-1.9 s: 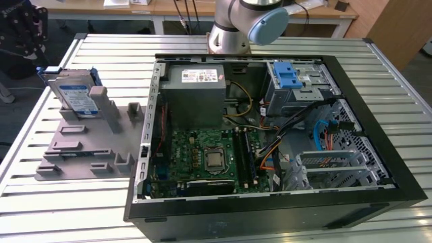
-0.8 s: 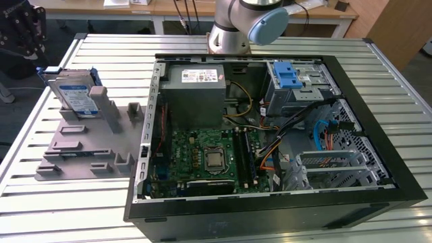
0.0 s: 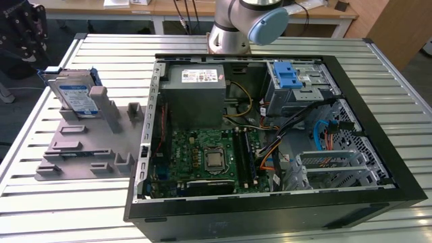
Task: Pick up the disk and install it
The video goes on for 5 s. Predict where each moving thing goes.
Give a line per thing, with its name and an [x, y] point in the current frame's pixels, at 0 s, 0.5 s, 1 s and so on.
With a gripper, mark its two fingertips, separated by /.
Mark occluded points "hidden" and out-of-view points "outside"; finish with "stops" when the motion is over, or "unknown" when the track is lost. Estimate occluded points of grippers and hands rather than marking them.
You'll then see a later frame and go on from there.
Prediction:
gripper: [47, 67]/[44, 71] [52, 64]/[43, 74] [56, 64]/[44, 79] [58, 66]/[46, 81] [58, 66]/[46, 82] [58, 66]/[47, 82] stops

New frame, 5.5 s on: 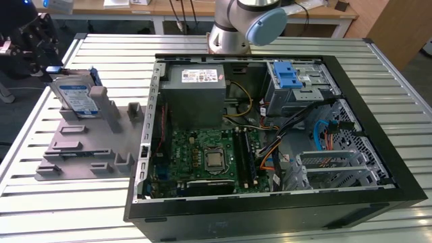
gripper: [60, 69]/[50, 84] [61, 69]/[51, 84] [61, 70]/[52, 85] [62, 70]/[52, 85] [62, 71]/[53, 86] [63, 73]/[54, 88] [63, 74]/[54, 89] [63, 74]/[54, 89] [63, 75]/[54, 90] stops

